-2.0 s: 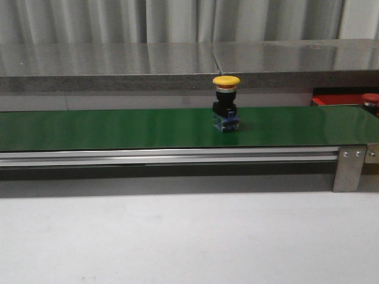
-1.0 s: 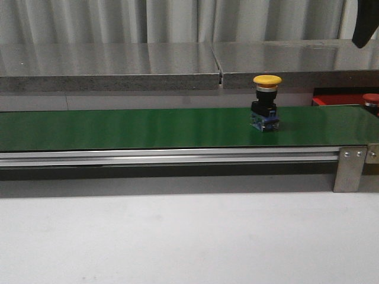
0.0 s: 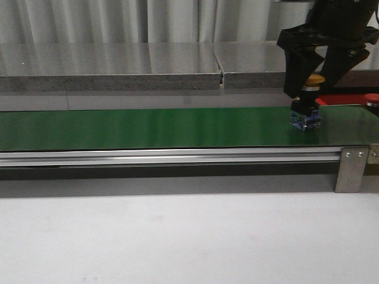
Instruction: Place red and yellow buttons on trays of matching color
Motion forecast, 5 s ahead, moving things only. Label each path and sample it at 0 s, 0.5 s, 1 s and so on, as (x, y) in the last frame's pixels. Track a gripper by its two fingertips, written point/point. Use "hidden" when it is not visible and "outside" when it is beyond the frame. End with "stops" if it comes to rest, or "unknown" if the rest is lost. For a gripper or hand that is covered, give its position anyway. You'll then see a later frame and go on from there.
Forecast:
yellow push button: (307, 102) (313, 101) (373, 71) hidden hidden hidden hidden hidden hidden hidden hidden
robot's right gripper: (297, 88)/(324, 85) (300, 84)/(320, 83) outside outside outside outside outside outside outside outside outside

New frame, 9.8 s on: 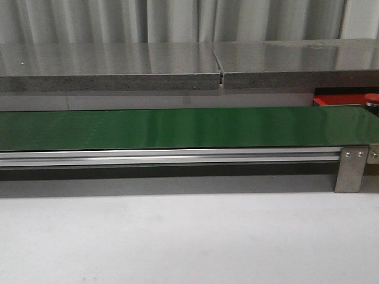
red push button: hidden hidden hidden hidden hidden hidden hidden hidden (37, 109) (54, 109) (72, 108)

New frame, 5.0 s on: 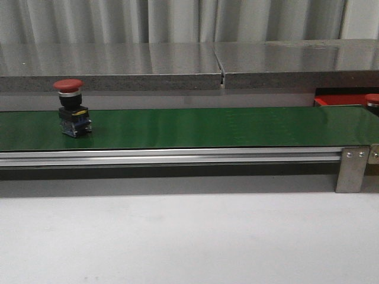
red push button: (72, 108) (94, 108) (113, 108) (133, 108) (154, 107) (175, 107) (195, 106) (214, 106) (234, 106) (253, 105) (286, 79)
yellow push button: hidden hidden hidden hidden (0, 109) (3, 109) (17, 108) (34, 107) (54, 107) (73, 107) (93, 106)
robot's right gripper: outside outside outside outside outside outside outside (290, 32)/(329, 32) (260, 79)/(287, 72) (244, 97)/(265, 88) (265, 81)/(281, 77)

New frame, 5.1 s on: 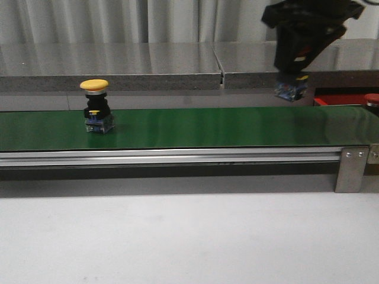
yellow push button: (98, 106) (117, 106) (136, 106) (155, 105) (173, 105) (193, 105) (212, 104) (230, 104) (250, 104) (269, 103) (290, 102)
robot's right gripper: (282, 66)/(300, 63) outside outside outside outside outside outside outside (347, 26)/outside (281, 46)/(319, 53) (280, 88)/(309, 91)

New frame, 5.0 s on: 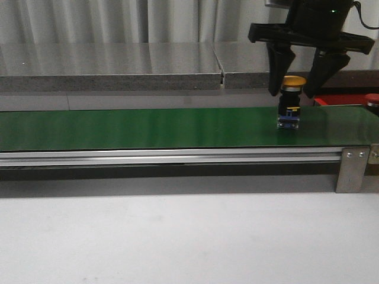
yellow push button: (290, 102) (311, 91) hidden hidden hidden hidden hidden hidden hidden hidden hidden
robot's right gripper: (280, 88)/(309, 91) (302, 80)/(326, 80) (375, 48)/outside outside outside outside outside outside outside outside outside

